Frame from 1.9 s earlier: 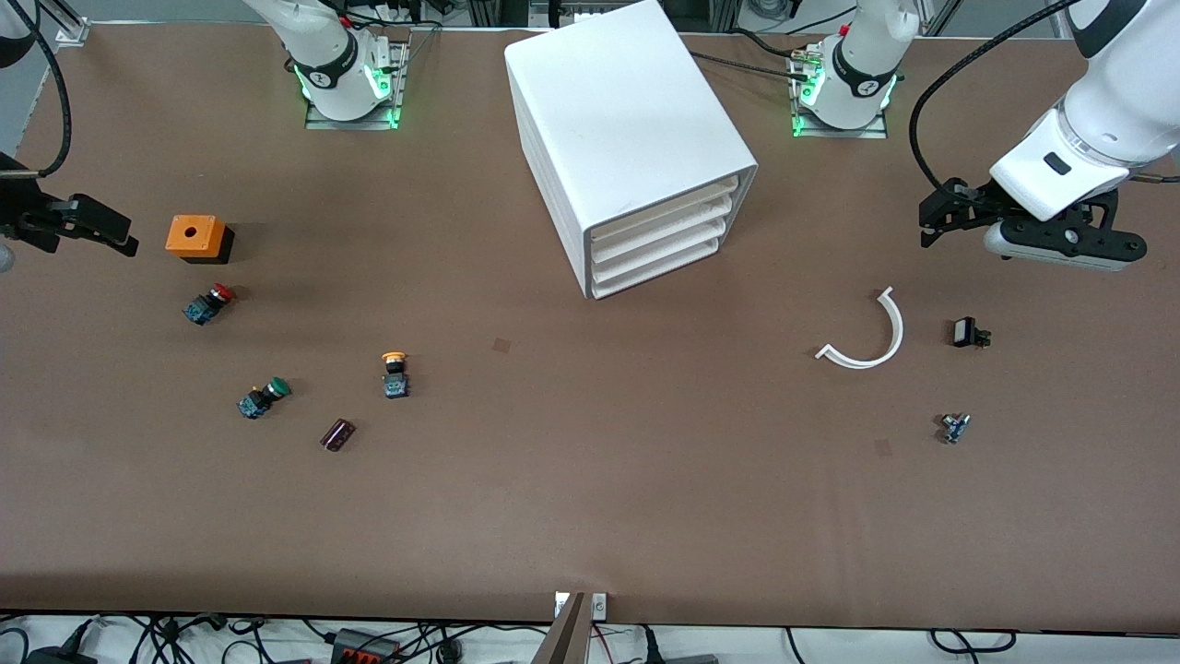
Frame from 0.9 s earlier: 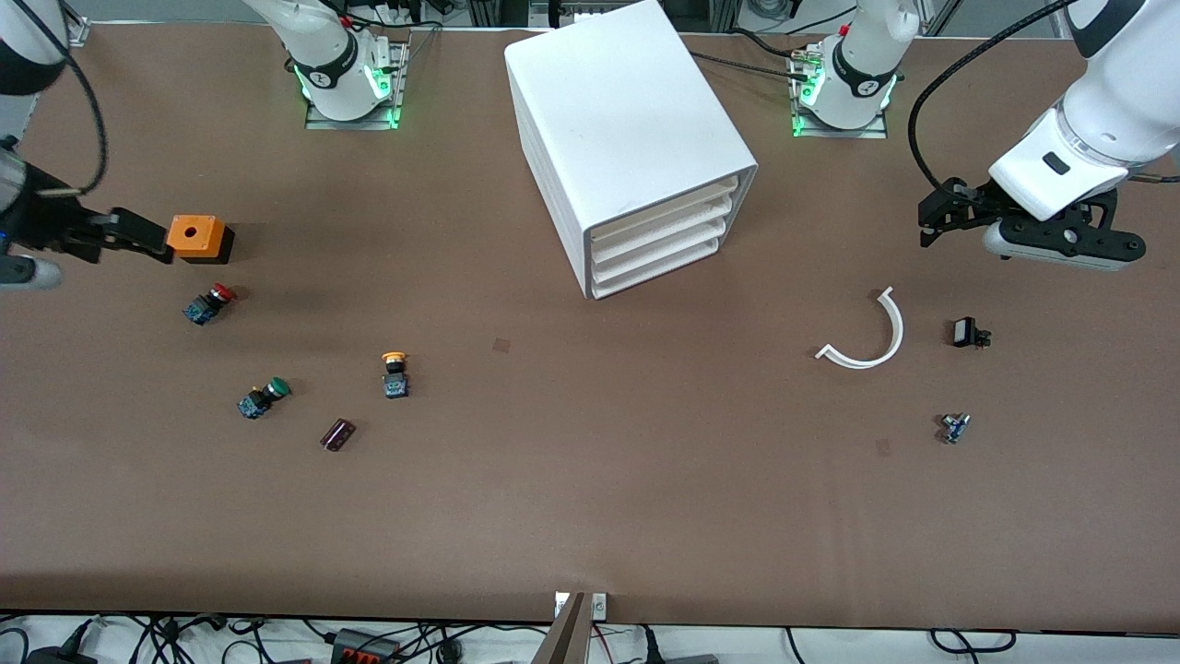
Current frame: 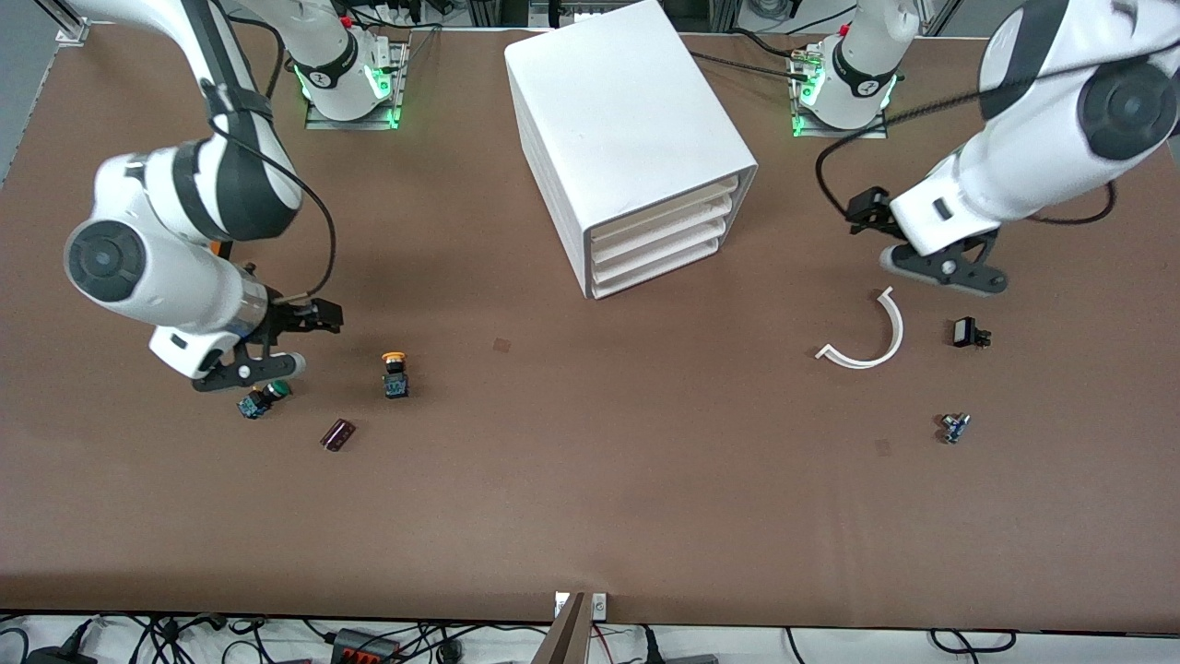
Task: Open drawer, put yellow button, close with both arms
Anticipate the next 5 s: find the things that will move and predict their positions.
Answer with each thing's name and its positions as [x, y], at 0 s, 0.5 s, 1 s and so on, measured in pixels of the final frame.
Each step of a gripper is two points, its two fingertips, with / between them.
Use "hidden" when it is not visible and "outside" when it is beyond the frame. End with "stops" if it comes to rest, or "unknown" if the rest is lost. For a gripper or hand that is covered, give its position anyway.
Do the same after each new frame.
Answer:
yellow button: [395, 374] [395, 374] [395, 374] [395, 374] [395, 374] [395, 374] [394, 377] [389, 384] [405, 367] [501, 320] [596, 274]
white drawer: [640, 148] [640, 148] [640, 148] [640, 148] [640, 148] [640, 148] [640, 148] [645, 160] [665, 201] [669, 210] [674, 219]
robot's left gripper: [852, 229]/[915, 246] [744, 218]/[788, 246] [711, 225]/[739, 254] [699, 212]/[717, 238] [692, 200]/[702, 223] [686, 195]/[692, 211] [684, 200]/[687, 207] [685, 203]/[688, 210] [718, 259]/[721, 265] [732, 273]/[740, 290] [805, 262]/[838, 286]
robot's right gripper: [276, 339]/[333, 328] [324, 362]/[376, 350] [351, 368]/[399, 356] [371, 377]/[419, 364] [375, 382]/[422, 370] [384, 381]/[414, 373] [388, 383]/[408, 378] [369, 400]/[392, 393] [405, 383]/[429, 373] [524, 318]/[549, 307] [593, 272]/[618, 263]

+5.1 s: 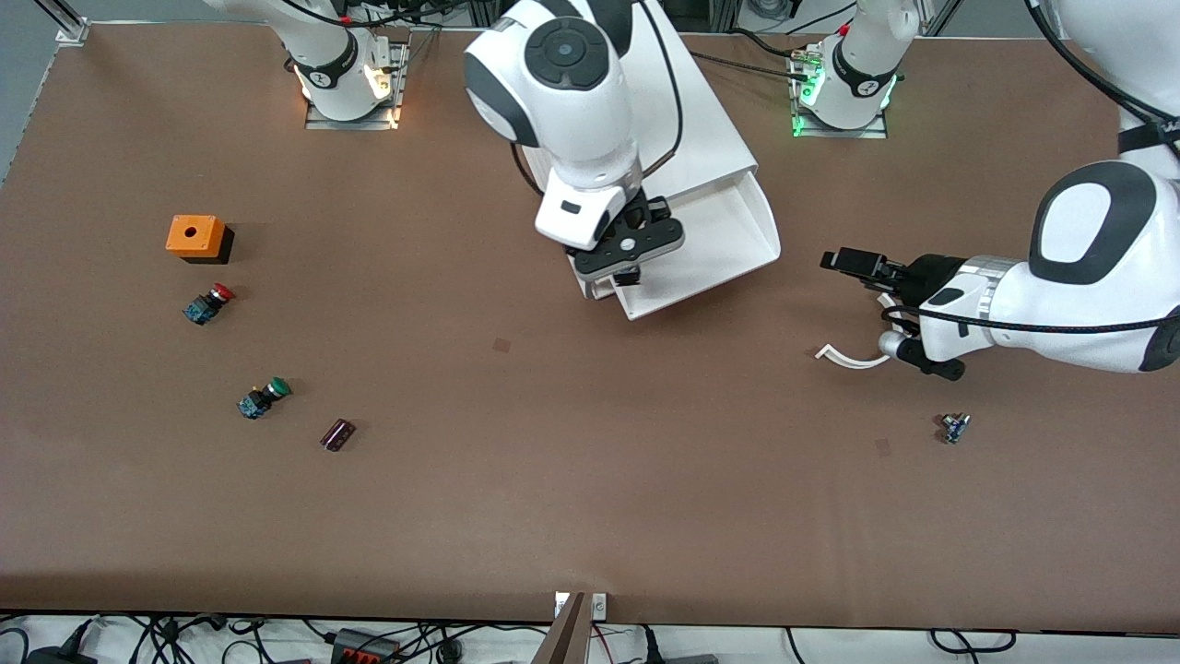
yellow button: [625, 260] [648, 256] [670, 251] [684, 247] [685, 245] [684, 244] [684, 243] [681, 240] [666, 215] hidden hidden
white drawer: [675, 221] [675, 221] [675, 221] [675, 221] [675, 221] [675, 221] [675, 221] [671, 218] [659, 193] [648, 167] [644, 157]
robot's left gripper: [826, 260]/[868, 280] [879, 270]/[941, 276] [898, 284]/[962, 284] [894, 295]/[958, 289] [884, 298]/[948, 290] [838, 318]/[899, 304] [724, 313]/[778, 294] [688, 298]/[740, 279] [669, 270]/[721, 253] [662, 242]/[715, 227] [659, 235]/[711, 220]
robot's right gripper: [614, 267]/[639, 257] [655, 260]/[678, 250] [667, 256]/[688, 246] [670, 254]/[694, 242] [646, 269]/[700, 245] [517, 296]/[584, 283] [349, 351]/[420, 344] [256, 358]/[329, 360] [143, 379]/[211, 390] [31, 325]/[107, 332] [44, 303]/[118, 308]

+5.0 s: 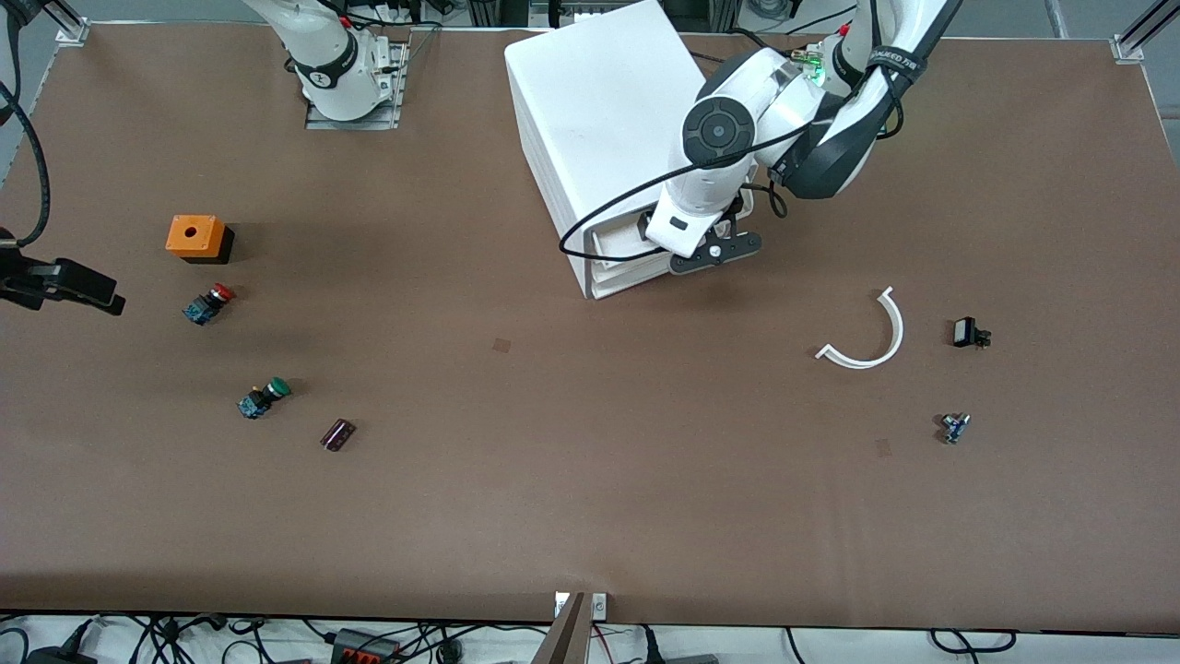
robot's left gripper: [659, 235]/[711, 220] [665, 244]/[717, 227] [670, 256]/[722, 239] [664, 259]/[715, 242] [646, 238]/[697, 222] [670, 263]/[722, 246] [788, 299]/[853, 294] [899, 287]/[971, 295] [962, 277]/[1038, 284] [953, 256]/[1027, 264] [951, 255]/[1026, 263]
robot's right gripper: [44, 303]/[119, 308] [67, 280]/[138, 284] [68, 274]/[139, 278] [80, 275]/[151, 278] [82, 275]/[153, 278] [83, 275]/[154, 278] [85, 275]/[156, 278] [87, 276]/[157, 279] [94, 282]/[164, 285] [85, 273]/[156, 276] [87, 270]/[157, 273]

